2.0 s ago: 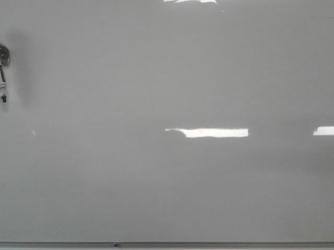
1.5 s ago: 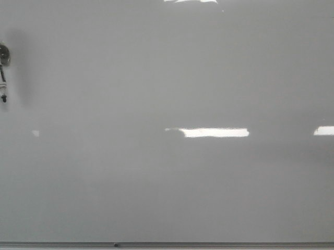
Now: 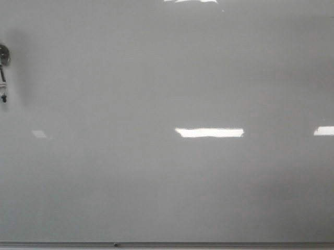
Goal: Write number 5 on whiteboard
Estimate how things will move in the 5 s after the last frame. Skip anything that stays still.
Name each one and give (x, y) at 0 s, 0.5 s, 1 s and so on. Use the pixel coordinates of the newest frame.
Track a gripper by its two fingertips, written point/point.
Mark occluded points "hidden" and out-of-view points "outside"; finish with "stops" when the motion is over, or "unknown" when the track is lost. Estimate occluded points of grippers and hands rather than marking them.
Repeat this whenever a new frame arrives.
black whiteboard marker with taped magnet: (2, 63) (2, 63) (2, 63) (2, 62) (1, 55) hidden (44, 10) (150, 52) (174, 59) (179, 53) (212, 4)
robot's left gripper: outside outside outside outside/(2, 56) outside/(1, 63) outside outside (137, 53)/(138, 57) (149, 51)/(150, 55) (136, 43)/(143, 60) outside
robot's right gripper: outside outside outside outside outside outside outside (255, 31)/(251, 21) (217, 37)/(218, 30) (217, 36)/(218, 31) outside

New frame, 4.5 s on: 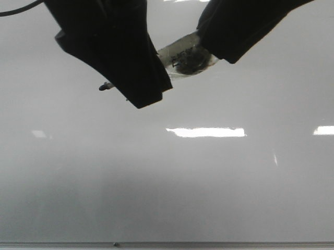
black whiteboard marker with taped magnet: (177, 56) (209, 4) (249, 15) (246, 22) (242, 28) (237, 57) (239, 85) (245, 80) (235, 57) (237, 66) (240, 65)
robot's left gripper: (140, 44)/(146, 62) outside outside outside outside stops
robot's right gripper: (217, 36)/(218, 31) outside (281, 10)/(295, 12) (294, 24)/(309, 25) (259, 26)/(272, 26) (247, 71)/(259, 70) (260, 93)/(272, 92) (241, 119)/(252, 117) (247, 71)/(258, 69) (255, 80)/(266, 78) (259, 87)/(270, 85)

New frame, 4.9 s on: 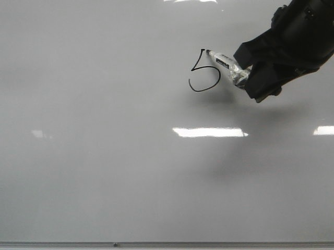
black whiteboard marker with taped magnet: (236, 68) (254, 51) (278, 31) hidden hidden hidden (1, 30) (5, 49) (7, 57) stops
robot's left gripper: outside outside outside outside outside outside outside outside/(1, 60) outside outside outside
robot's right gripper: (251, 87)/(263, 86) (269, 81)/(281, 80) outside outside outside outside outside outside outside outside outside

